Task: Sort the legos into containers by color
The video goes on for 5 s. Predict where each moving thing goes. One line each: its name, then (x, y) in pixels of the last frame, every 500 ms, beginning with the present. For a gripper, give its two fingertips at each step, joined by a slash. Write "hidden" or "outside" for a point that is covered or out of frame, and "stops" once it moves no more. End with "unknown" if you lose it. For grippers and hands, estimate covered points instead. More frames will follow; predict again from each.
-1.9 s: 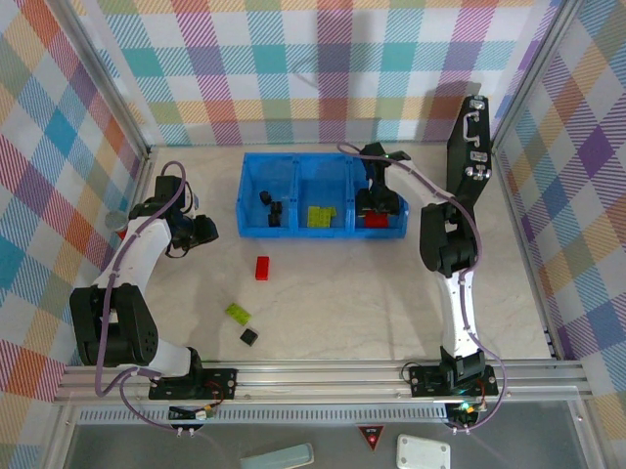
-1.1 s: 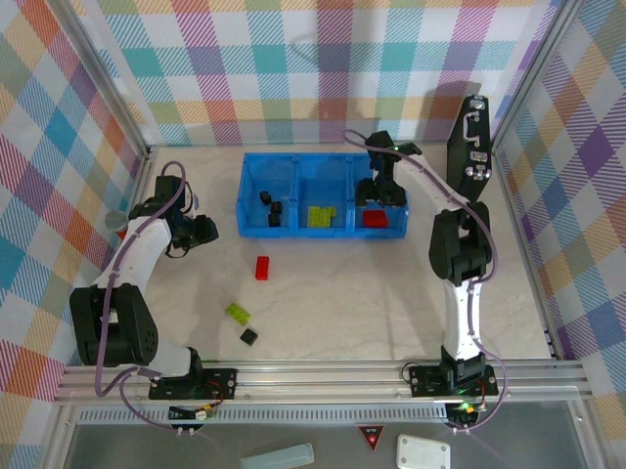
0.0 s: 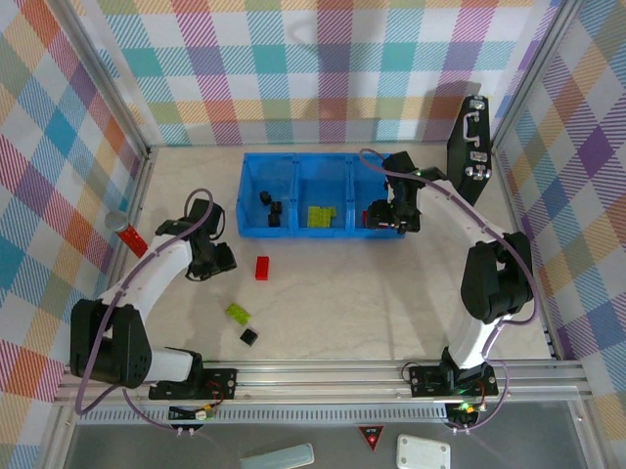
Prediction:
lime green lego brick: (238, 314) (238, 314) (238, 314) (238, 314) (236, 321) (233, 334) stops
robot's left gripper: (215, 272)/(228, 267) (219, 304)/(235, 297) (225, 313)/(241, 305) (227, 314)/(244, 306) (226, 316)/(244, 308) (226, 318)/(243, 311) (231, 326)/(250, 320) (222, 332)/(248, 323) (219, 340)/(247, 315) (224, 351)/(245, 319) (225, 354)/(240, 330)
robot's right gripper: (374, 226)/(400, 228) (374, 233)/(400, 234) (375, 234)/(400, 235) (375, 234)/(400, 235) (375, 234)/(401, 235) (375, 234)/(401, 235) (376, 235)/(401, 237) (377, 236)/(402, 238) stops

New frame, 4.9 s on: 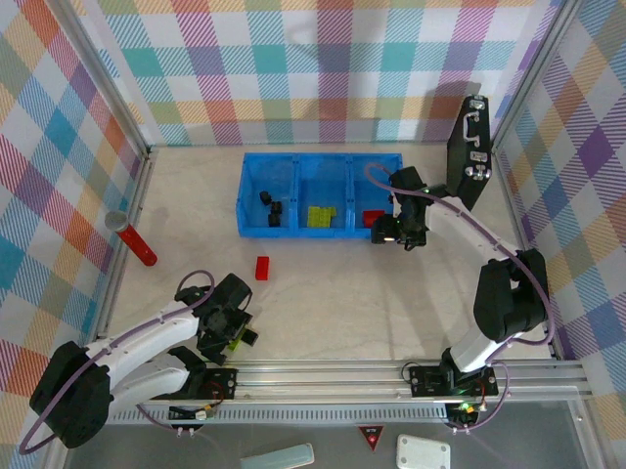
lime green lego brick: (235, 337) (233, 342) (234, 315) (246, 262) (294, 219) (314, 201) (322, 195) stops
robot's left gripper: (225, 354)/(242, 327) (225, 353)/(237, 332) (226, 322)/(240, 304) (237, 265)/(257, 257) (286, 219)/(307, 216) (307, 198)/(326, 198) (312, 192)/(330, 193) (311, 198)/(329, 198) (311, 196)/(332, 196) (312, 191)/(333, 190) (304, 176)/(327, 175)
robot's right gripper: (378, 240)/(404, 241) (379, 241)/(405, 242) (382, 241)/(409, 242) (391, 246)/(418, 246) (401, 252)/(430, 253) (411, 254)/(440, 256) (416, 258)/(447, 260) (419, 260)/(450, 263) (419, 260)/(450, 263) (416, 260)/(447, 262) (402, 254)/(429, 257)

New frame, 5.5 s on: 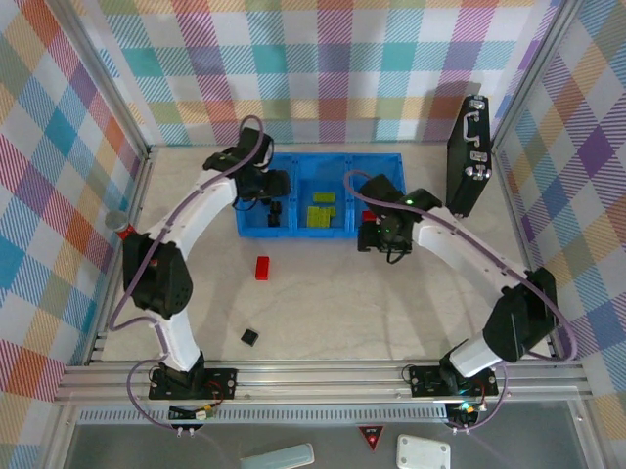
red lego brick: (262, 268) (262, 268) (262, 268) (262, 268) (263, 268) (263, 269) (265, 269) (290, 271) (337, 267) (357, 246) (371, 220)
robot's left gripper: (259, 192)/(282, 188) (215, 207)/(239, 200) (190, 231)/(213, 221) stops
robot's right gripper: (367, 245)/(392, 246) (310, 241)/(334, 239) (275, 249)/(297, 248) (254, 257)/(275, 255) (255, 264)/(274, 262) (257, 267)/(271, 265) (259, 266)/(270, 265) (283, 269)/(295, 266) (333, 266)/(345, 264) (358, 252)/(369, 251) (368, 221)/(379, 221)

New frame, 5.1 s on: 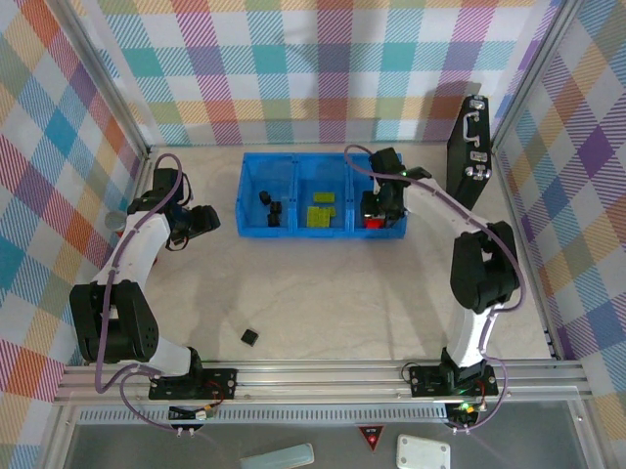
red lego brick: (374, 215) (369, 210) (365, 204) (362, 201) stops
robot's left gripper: (190, 233)/(211, 224) (189, 233)/(211, 224) (190, 233)/(211, 223) (190, 232)/(212, 223) (193, 232)/(214, 223) (197, 233)/(218, 223) (213, 252)/(234, 244) (228, 276)/(251, 269) (232, 306)/(256, 300) (236, 327)/(260, 322) (247, 335)/(268, 333)
robot's right gripper: (368, 214)/(379, 214) (359, 194)/(369, 194) (356, 195)/(366, 195) (354, 197)/(368, 198) (356, 187)/(371, 188) (356, 195)/(372, 196) (357, 207)/(374, 209) (360, 213)/(376, 216) stops

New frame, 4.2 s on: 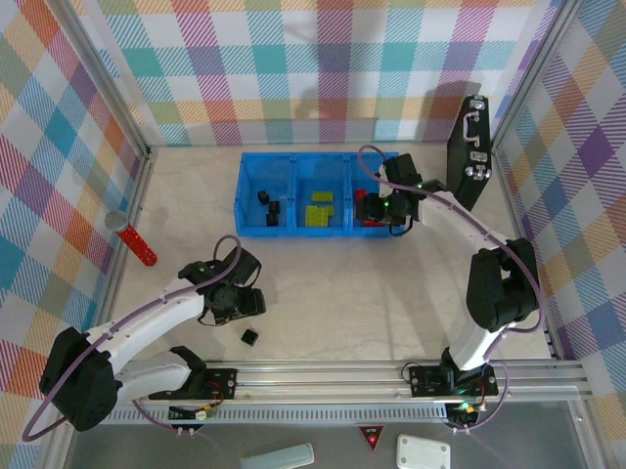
small black lego brick: (249, 337) (255, 338) (261, 339) (269, 333) (277, 318) (280, 284) (279, 250) (272, 216) (268, 199) hidden hidden
robot's left gripper: (233, 314)/(257, 309) (240, 332)/(264, 328) (251, 334)/(268, 333) (261, 332)/(273, 332) (275, 316)/(288, 316) (281, 283)/(293, 283) (267, 247)/(279, 246) (262, 208)/(274, 207) (265, 192)/(276, 190) (268, 185)/(278, 184) (271, 186)/(281, 185)
robot's right gripper: (359, 215)/(376, 217) (360, 215)/(376, 218) (361, 215)/(377, 218) (362, 216)/(379, 218) (368, 219)/(385, 221) (377, 231)/(395, 233) (384, 244)/(402, 246) (394, 261)/(413, 263) (398, 270)/(418, 273) stops

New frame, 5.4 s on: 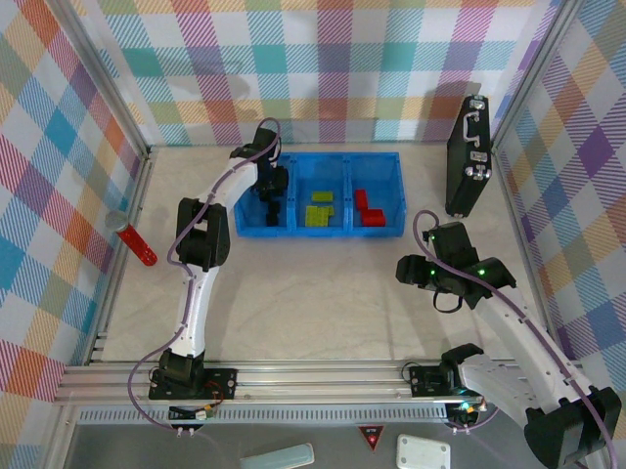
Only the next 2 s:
robot's left gripper: (268, 185)/(282, 184) (258, 182)/(275, 180) (231, 193)/(255, 191) (199, 215)/(235, 211) (178, 242)/(213, 235)
robot's right gripper: (401, 271)/(421, 275) (403, 263)/(435, 268) (415, 253)/(452, 258) (420, 242)/(457, 247) (430, 235)/(464, 240)

